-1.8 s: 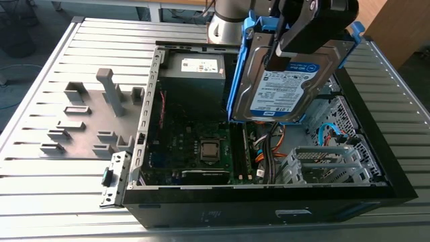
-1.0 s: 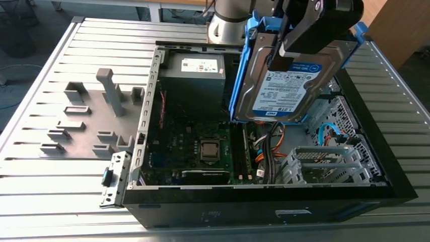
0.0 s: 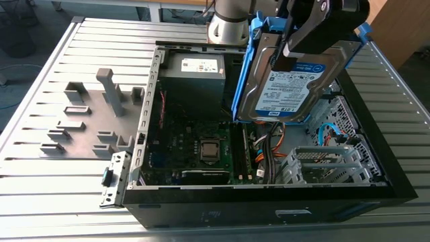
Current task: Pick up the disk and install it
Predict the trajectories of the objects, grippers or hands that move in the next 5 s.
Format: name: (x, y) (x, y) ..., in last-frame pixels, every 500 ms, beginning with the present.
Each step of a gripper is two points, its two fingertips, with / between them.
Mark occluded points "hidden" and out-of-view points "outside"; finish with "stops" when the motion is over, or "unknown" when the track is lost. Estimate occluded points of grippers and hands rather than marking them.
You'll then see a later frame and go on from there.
hard disk in blue caddy: (291, 74) (292, 74) (293, 74) (294, 74) (296, 74) (297, 74) (298, 75) (300, 75) (301, 75) (303, 75) (305, 75)
gripper: (275, 51)/(279, 67) (276, 51)/(280, 67) (278, 51)/(282, 67) (279, 51)/(283, 67) (280, 51)/(284, 67) (282, 51)/(286, 67) (283, 51)/(287, 67) (285, 51)/(289, 67) (286, 51)/(290, 67) (288, 51)/(292, 67) (290, 51)/(294, 67)

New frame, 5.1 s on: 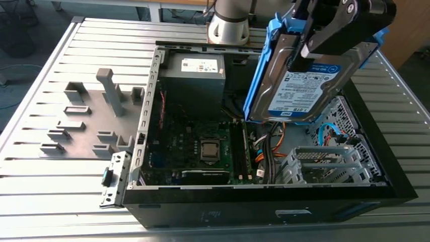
hard disk in blue caddy: (305, 75) (307, 75) (308, 75) (310, 75) (312, 75) (314, 75) (316, 75) (317, 75) (319, 75) (321, 75) (323, 75)
gripper: (290, 51)/(295, 67) (292, 51)/(297, 68) (294, 52)/(299, 68) (296, 52)/(301, 68) (298, 52)/(303, 68) (300, 52)/(305, 68) (302, 52)/(307, 68) (304, 52)/(309, 68) (306, 52)/(311, 68) (308, 52)/(314, 68) (310, 52)/(316, 68)

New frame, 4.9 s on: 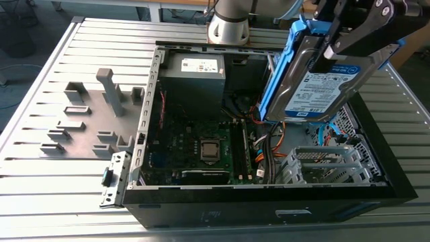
hard disk in blue caddy: (322, 75) (325, 75) (327, 76) (329, 76) (330, 76) (332, 76) (334, 76) (336, 76) (338, 76) stops
gripper: (310, 52)/(315, 68) (312, 52)/(318, 68) (314, 52)/(320, 68) (316, 52)/(322, 68) (318, 53)/(324, 68) (320, 53)/(327, 68) (322, 53)/(329, 69) (324, 53)/(331, 69) (326, 53)/(333, 69) (328, 53)/(334, 69) (329, 53)/(336, 69)

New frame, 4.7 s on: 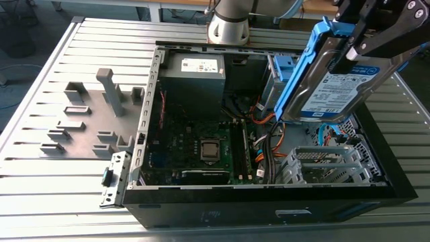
hard disk in blue caddy: (340, 76) (342, 76) (343, 76) (345, 77) (347, 77) (348, 77) (350, 77) (351, 77) (353, 77) stops
gripper: (328, 53)/(335, 69) (330, 53)/(337, 69) (332, 53)/(339, 69) (334, 53)/(341, 69) (336, 53)/(343, 69) (338, 53)/(345, 69) (339, 53)/(347, 69) (341, 53)/(348, 69) (343, 53)/(350, 69) (344, 53)/(352, 69) (346, 54)/(354, 69)

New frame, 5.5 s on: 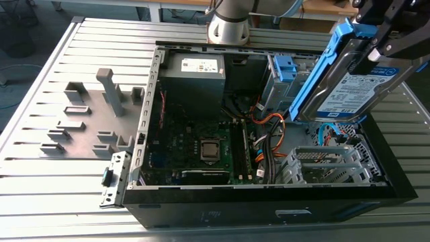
hard disk in blue caddy: (357, 77) (359, 77) (360, 77) (361, 77) (363, 78) (365, 78) (366, 78) (368, 78) (369, 79) stops
gripper: (347, 54)/(355, 69) (349, 54)/(357, 69) (350, 54)/(358, 69) (352, 54)/(360, 70) (353, 54)/(362, 70) (355, 54)/(363, 70) (357, 54)/(365, 70) (359, 54)/(367, 70) (361, 54)/(369, 70) (362, 56)/(371, 72) (363, 57)/(372, 73)

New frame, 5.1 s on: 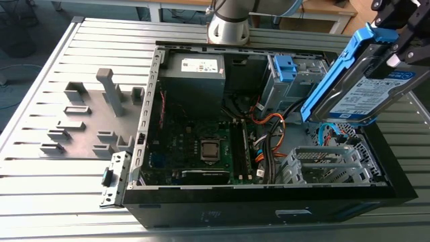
hard disk in blue caddy: (372, 80) (373, 81) (374, 82) (376, 83) (377, 83) (378, 83) (379, 83) (380, 84) stops
gripper: (363, 56)/(372, 73) (365, 58)/(373, 75) (367, 59)/(375, 76) (369, 60)/(378, 77) (370, 60)/(379, 77) (372, 60)/(380, 77) (373, 60)/(382, 78) (374, 61)/(383, 78) (375, 61)/(384, 78) stops

